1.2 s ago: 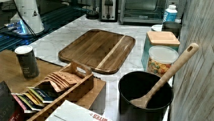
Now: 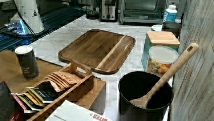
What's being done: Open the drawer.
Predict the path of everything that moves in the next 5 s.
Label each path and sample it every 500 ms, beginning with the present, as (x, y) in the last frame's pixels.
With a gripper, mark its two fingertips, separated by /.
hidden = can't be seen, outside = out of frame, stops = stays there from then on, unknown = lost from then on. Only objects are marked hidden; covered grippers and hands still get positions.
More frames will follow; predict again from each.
black robot gripper: outside outside (75, 25)/(93, 20) (67, 37)/(84, 31) (64, 48)/(80, 42) (68, 60)/(84, 53) (65, 65)/(82, 58) (61, 68)/(78, 61) (59, 70)/(77, 63) (61, 72)/(78, 65) (65, 70)/(82, 63)

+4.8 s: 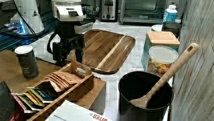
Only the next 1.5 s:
wooden drawer with black handle: (54, 88) (59, 80) (64, 73) (70, 66)
black robot gripper: (63, 73)/(79, 66) (69, 66)/(85, 60) (76, 60)/(91, 54) (83, 53)/(97, 48)

